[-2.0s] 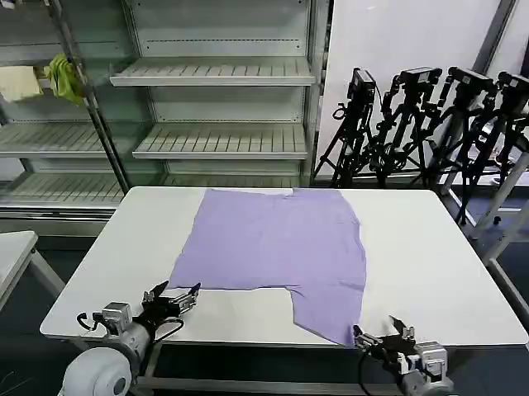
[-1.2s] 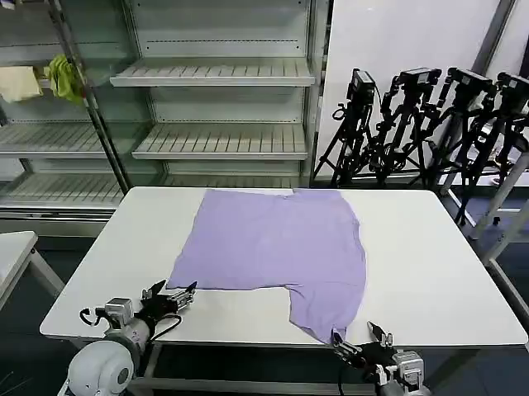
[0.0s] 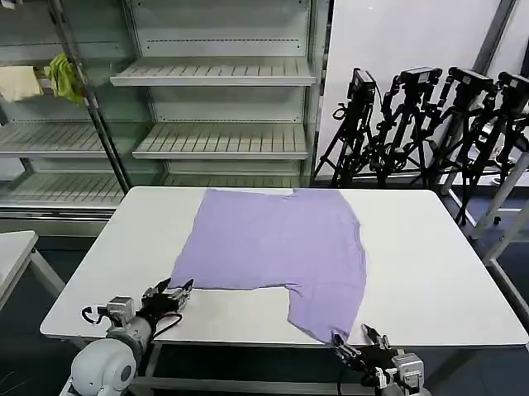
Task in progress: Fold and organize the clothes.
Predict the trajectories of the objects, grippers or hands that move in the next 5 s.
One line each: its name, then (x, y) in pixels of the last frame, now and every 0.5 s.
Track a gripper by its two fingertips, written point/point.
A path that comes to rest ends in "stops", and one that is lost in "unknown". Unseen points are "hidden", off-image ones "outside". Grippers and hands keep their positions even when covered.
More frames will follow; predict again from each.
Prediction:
purple T-shirt: (280, 251) (281, 251) (282, 251) (281, 254) (281, 259) (280, 263) (279, 259) (279, 251) (279, 245) stops
robot's left gripper: (180, 278)/(181, 278) (180, 280)/(181, 280) (181, 280)/(181, 280) (178, 287)/(178, 287) (175, 311)/(175, 311) (171, 308)/(172, 308) (176, 289)/(176, 289) (177, 268)/(178, 268) (178, 253)/(178, 253) (180, 251)/(181, 251) (170, 252)/(196, 255)
robot's right gripper: (343, 330)/(356, 327) (354, 331)/(354, 331) (356, 332)/(356, 332) (364, 337)/(364, 337) (372, 341)/(372, 341) (373, 313)/(373, 313) (378, 279)/(378, 279) (375, 254)/(375, 254) (367, 233)/(367, 233) (357, 225)/(357, 225) (345, 231)/(373, 226)

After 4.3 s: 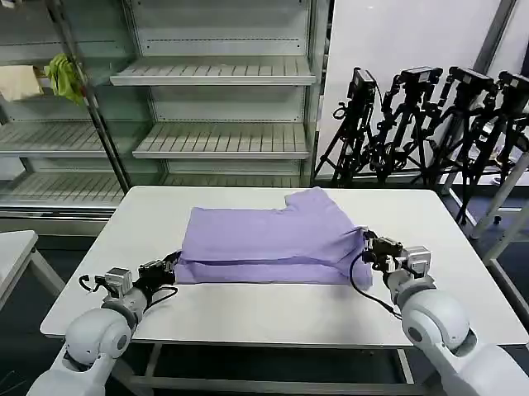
robot's left gripper: (178, 249)/(179, 249) (175, 253)/(195, 255) (163, 250)/(190, 253) (149, 249)/(177, 251) (161, 265)/(188, 267) (168, 272)/(195, 274) (169, 271)/(196, 273) (172, 271)/(195, 273) (184, 272)/(185, 272) (186, 274)/(186, 274) (186, 278)/(186, 278)
robot's right gripper: (361, 224)/(361, 224) (341, 233)/(369, 226) (353, 229)/(381, 224) (366, 241)/(395, 236) (365, 268)/(395, 262) (360, 279)/(390, 273) (360, 278)/(386, 274) (364, 278)/(377, 275) (371, 278)/(371, 278) (370, 279)/(370, 279) (371, 283)/(371, 283)

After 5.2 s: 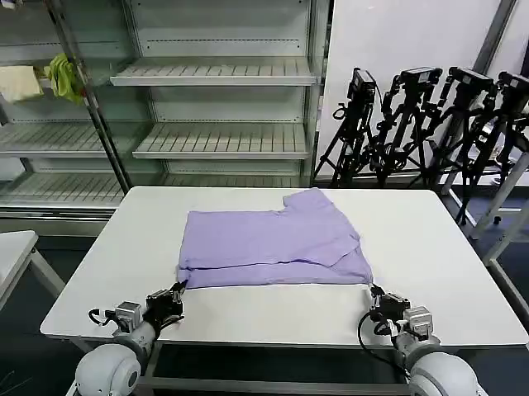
purple T-shirt: (278, 245) (278, 245) (278, 245) (278, 245) (278, 247) (278, 259) (279, 271) (279, 281) stops
robot's left gripper: (185, 279)/(185, 279) (186, 278)/(186, 278) (184, 278)/(184, 278) (183, 278)/(183, 278) (183, 277)/(183, 277) (179, 286)/(179, 286) (173, 302)/(173, 302) (170, 314)/(170, 314) (169, 320)/(170, 320) (150, 320)/(182, 325) (139, 320)/(172, 324)
robot's right gripper: (372, 284)/(372, 284) (356, 281)/(385, 275) (364, 274)/(366, 273) (365, 273)/(365, 273) (366, 275)/(366, 275) (372, 292)/(372, 292) (381, 311)/(381, 311) (385, 320)/(385, 320) (379, 321)/(391, 316) (368, 328)/(400, 314) (365, 315)/(398, 303)

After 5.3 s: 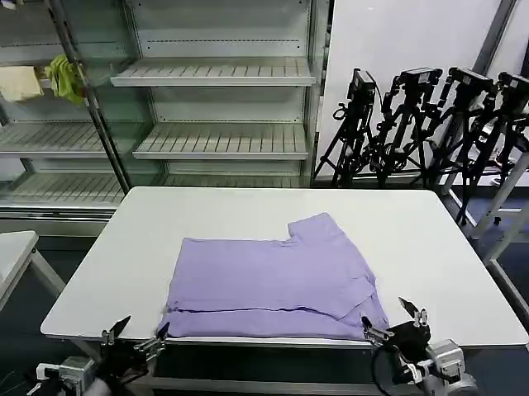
robot's left gripper: (132, 312)/(165, 316) (135, 273)/(166, 276) (150, 245)/(177, 246) (165, 236)/(190, 237) (177, 237)/(201, 239) (186, 239)/(204, 240) (192, 239)/(199, 240) (196, 241)/(196, 241) (195, 241)/(195, 241) (191, 238)/(192, 238) (187, 238)/(187, 238)
robot's right gripper: (365, 303)/(398, 292) (359, 255)/(390, 250) (335, 229)/(361, 227) (321, 219)/(345, 217) (322, 220)/(346, 218) (324, 227)/(348, 225) (334, 229)/(335, 229) (335, 232)/(335, 232) (333, 233)/(333, 233) (335, 228)/(335, 228) (345, 221)/(345, 221)

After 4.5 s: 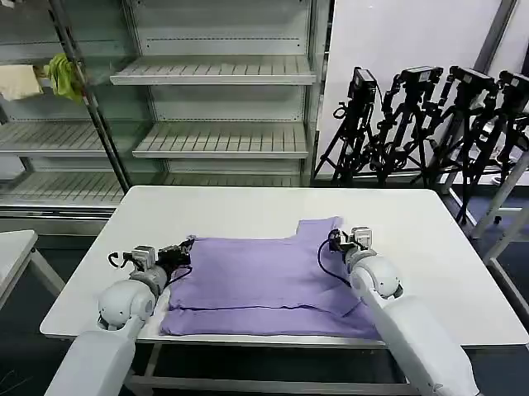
purple T-shirt: (279, 285) (279, 286) (279, 288) (278, 295) (277, 300) (277, 303) stops
robot's left gripper: (191, 238)/(192, 238) (187, 238)/(187, 238) (186, 247)/(186, 247) (182, 258)/(182, 258) (181, 268)/(182, 268) (181, 280)/(181, 280) (165, 287)/(194, 292) (158, 292)/(188, 297) (148, 284)/(180, 286) (158, 290)/(187, 288) (165, 301)/(194, 299)
robot's right gripper: (335, 228)/(335, 228) (345, 221)/(345, 221) (354, 232)/(354, 232) (355, 250)/(355, 250) (355, 256)/(355, 256) (357, 263)/(357, 263) (346, 283)/(374, 272) (354, 295)/(383, 282) (371, 254)/(405, 243) (372, 224)/(412, 213) (370, 218)/(411, 208)

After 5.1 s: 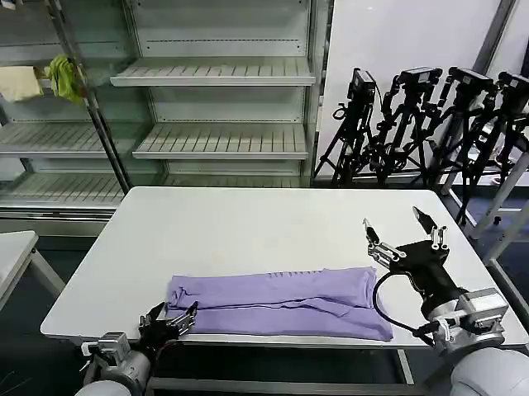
purple T-shirt: (277, 305) (278, 305) (279, 305) (266, 304) (224, 301) (208, 298) (221, 297) (239, 297) (250, 297) stops
robot's left gripper: (166, 302)/(195, 300) (183, 303)/(184, 303) (185, 302)/(185, 302) (169, 292)/(170, 292) (128, 285)/(128, 284) (111, 272)/(111, 272) (153, 256)/(153, 256) (209, 255)/(209, 255) (251, 263)/(252, 263) (270, 273)/(270, 273) (261, 277)/(287, 283)
robot's right gripper: (369, 219)/(410, 208) (366, 220)/(408, 209) (367, 224)/(408, 214) (368, 226)/(409, 217) (364, 224)/(406, 214) (362, 225)/(403, 215) (365, 230)/(406, 222) (371, 236)/(412, 228) (375, 226)/(417, 219) (374, 221)/(416, 216) (371, 222)/(413, 217)

